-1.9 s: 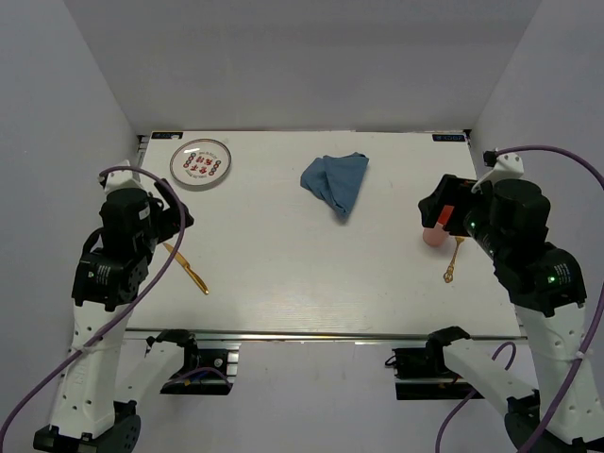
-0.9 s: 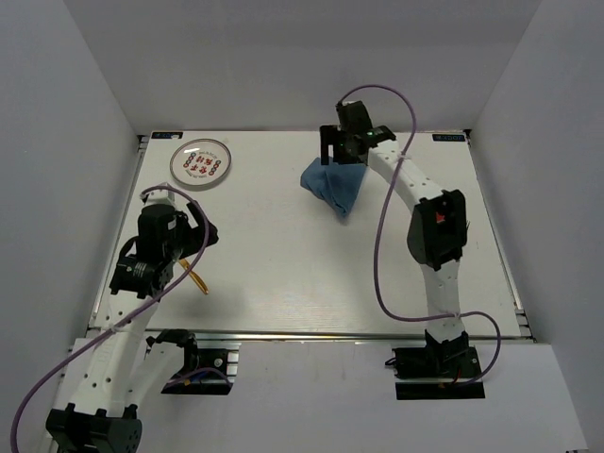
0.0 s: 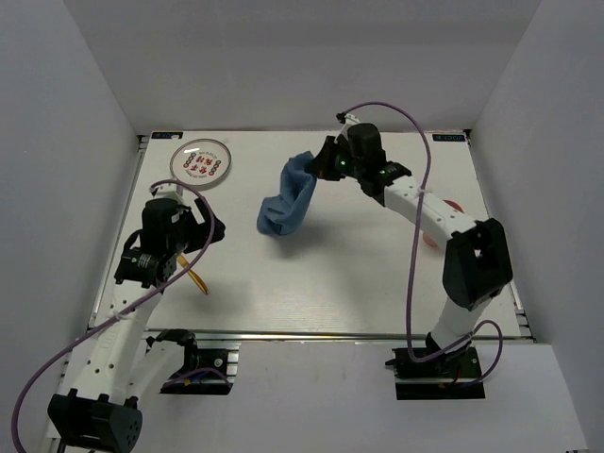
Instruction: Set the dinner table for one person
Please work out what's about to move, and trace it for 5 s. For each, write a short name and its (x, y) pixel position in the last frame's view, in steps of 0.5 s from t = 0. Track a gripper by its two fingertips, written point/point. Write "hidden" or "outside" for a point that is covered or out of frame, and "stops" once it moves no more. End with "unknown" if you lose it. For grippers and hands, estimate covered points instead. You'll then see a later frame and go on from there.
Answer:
blue cloth placemat: (288, 196) (309, 232) (312, 229) (313, 228) (313, 227) (312, 227) (301, 190) (290, 227) (286, 240) stops
robot's left gripper: (194, 235)/(222, 225) (193, 234)/(221, 224) (195, 236)/(224, 226) (197, 237)/(225, 227) (201, 238)/(229, 229) (201, 238)/(229, 229) (200, 238)/(228, 229) (175, 247)/(204, 231) (192, 261)/(217, 243) (209, 265)/(233, 249) (226, 251)/(244, 239)
robot's right gripper: (308, 168)/(308, 168) (353, 211)/(377, 220) (322, 231)/(346, 225) (296, 239)/(318, 223) (288, 242)/(308, 223) (300, 229)/(300, 229) (281, 169)/(281, 169) (258, 249)/(274, 231) (287, 224)/(313, 218) (296, 215)/(320, 215) (307, 207)/(307, 207)

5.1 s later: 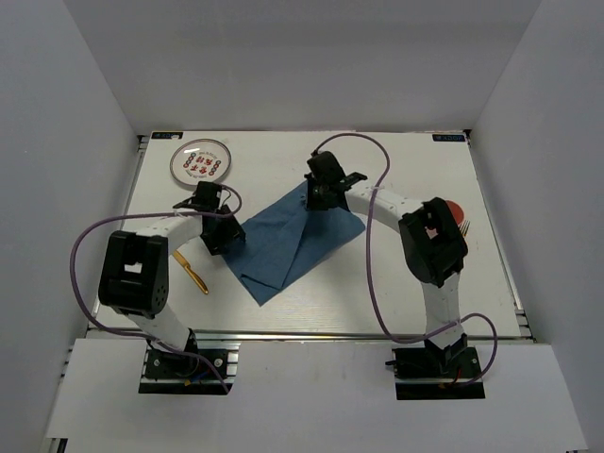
blue cloth placemat: (288, 240) (294, 240) (303, 251) (303, 251) (303, 230) (303, 202) (304, 199) (304, 200) (305, 200) (309, 197) (313, 194)
robot's left gripper: (228, 250)/(243, 240) (228, 247)/(236, 242) (215, 256)/(225, 248) (215, 256)/(230, 243) (224, 255)/(243, 240) (223, 244)/(244, 226) (217, 252)/(240, 233) (217, 257)/(239, 237) (224, 263)/(241, 245) (236, 244)/(236, 244) (232, 194)/(232, 194)
robot's right gripper: (307, 206)/(307, 206) (344, 206)/(344, 206) (365, 225)/(391, 232) (341, 245)/(366, 249) (328, 173)/(350, 179) (343, 185)/(367, 189) (366, 222)/(389, 230) (378, 223)/(378, 223) (377, 226)/(377, 226) (374, 222)/(374, 222) (383, 185)/(383, 185)

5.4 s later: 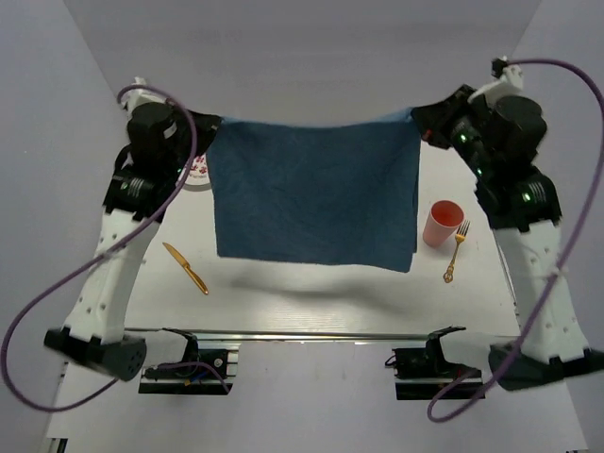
blue cloth placemat: (316, 192) (311, 128) (310, 155) (307, 186) (308, 186) (311, 195) stops
robot's left gripper: (218, 117)/(218, 117) (235, 80)/(235, 80) (236, 183)/(247, 174) (227, 192)/(248, 174) (256, 216)/(278, 202) (258, 230)/(280, 216) (253, 234)/(277, 220) (229, 203)/(253, 186) (186, 199)/(199, 174) (185, 199)/(194, 175) (189, 182)/(189, 181)
robot's right gripper: (414, 110)/(414, 110) (395, 93)/(395, 93) (387, 171)/(397, 176) (365, 178)/(388, 186) (342, 203)/(366, 208) (354, 216)/(379, 221) (353, 211)/(378, 217) (348, 185)/(372, 192) (347, 217)/(361, 208) (349, 259)/(357, 248) (350, 267)/(356, 254)

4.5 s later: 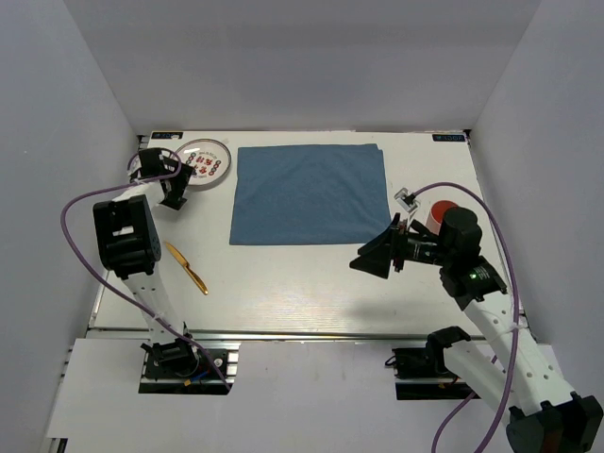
white plate with red pattern: (200, 162) (202, 161) (213, 155) (278, 141) (293, 165) (307, 189) stops
pink cup: (442, 223) (442, 223) (442, 223) (442, 223) (442, 223) (442, 223) (442, 223) (442, 223) (439, 218) (401, 154) (376, 148)
robot's left gripper: (184, 198)/(193, 175) (189, 180)/(189, 180) (179, 164)/(179, 164) (262, 162)/(262, 162) (284, 186)/(284, 186) (282, 195)/(285, 192) (255, 180)/(275, 165) (213, 213)/(240, 200) (217, 224)/(244, 213) (214, 225)/(243, 216) (217, 229)/(245, 221)
robot's right gripper: (350, 262)/(357, 250) (350, 267)/(357, 254) (352, 266)/(360, 252) (351, 261)/(363, 253) (355, 262)/(369, 255) (356, 263)/(370, 255) (369, 229)/(393, 232) (416, 209)/(443, 220) (431, 219)/(435, 220) (391, 155)/(392, 155) (365, 150)/(366, 150)

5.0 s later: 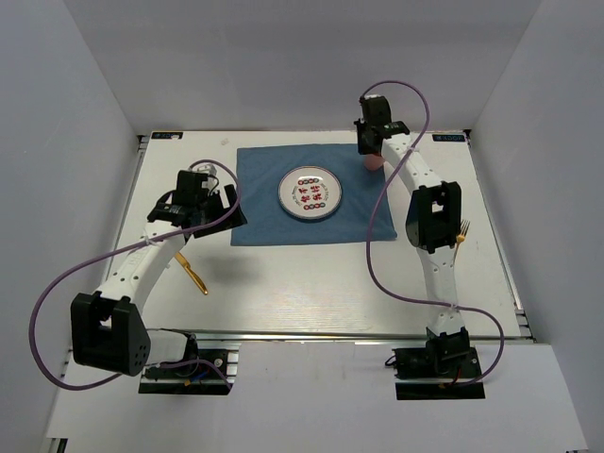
pink cup: (377, 148) (367, 142) stops
gold knife: (186, 268) (186, 268) (186, 268) (186, 268) (186, 268) (186, 268) (185, 267) (188, 263) (246, 196) (318, 195) (365, 200)
robot's left gripper: (217, 229)/(245, 221) (220, 229)/(247, 221) (220, 229)/(247, 221) (204, 235)/(232, 225) (176, 261)/(199, 241) (183, 288)/(202, 267) (190, 275)/(192, 272) (193, 269)/(195, 267) (240, 209)/(243, 207) (348, 199)/(351, 198) (365, 207)/(368, 206)
robot's right gripper: (365, 150)/(366, 150) (357, 144)/(358, 144) (342, 134)/(367, 132) (361, 117)/(390, 118) (379, 221)/(407, 224) (360, 223)/(383, 221) (361, 215)/(385, 212) (363, 213)/(387, 210) (363, 203)/(389, 204) (395, 183)/(426, 189) (401, 194)/(432, 200)

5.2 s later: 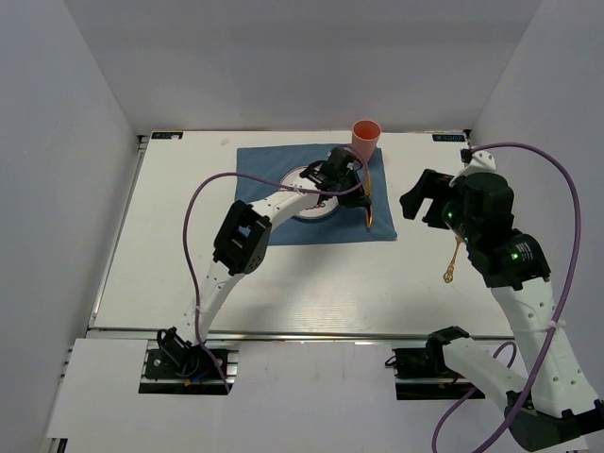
gold fork: (456, 251) (456, 251) (456, 251) (456, 251) (456, 251) (453, 248) (396, 209) (321, 189) (265, 204) (257, 206) (258, 207)
robot's left gripper: (368, 204)/(370, 203) (368, 210)/(370, 208) (366, 209)/(380, 202) (304, 197)/(332, 185) (231, 252)/(261, 248) (231, 246)/(262, 241) (206, 245)/(239, 238) (165, 253)/(198, 237) (175, 248)/(207, 234) (179, 246)/(212, 233) (180, 246)/(212, 233)
robot's right gripper: (403, 197)/(434, 203) (402, 201)/(434, 207) (402, 203)/(434, 208) (420, 228)/(449, 241) (446, 243)/(470, 262) (449, 246)/(456, 251) (421, 229)/(421, 229) (272, 172)/(272, 172) (259, 206)/(259, 206) (256, 205)/(256, 205) (243, 201)/(263, 206)

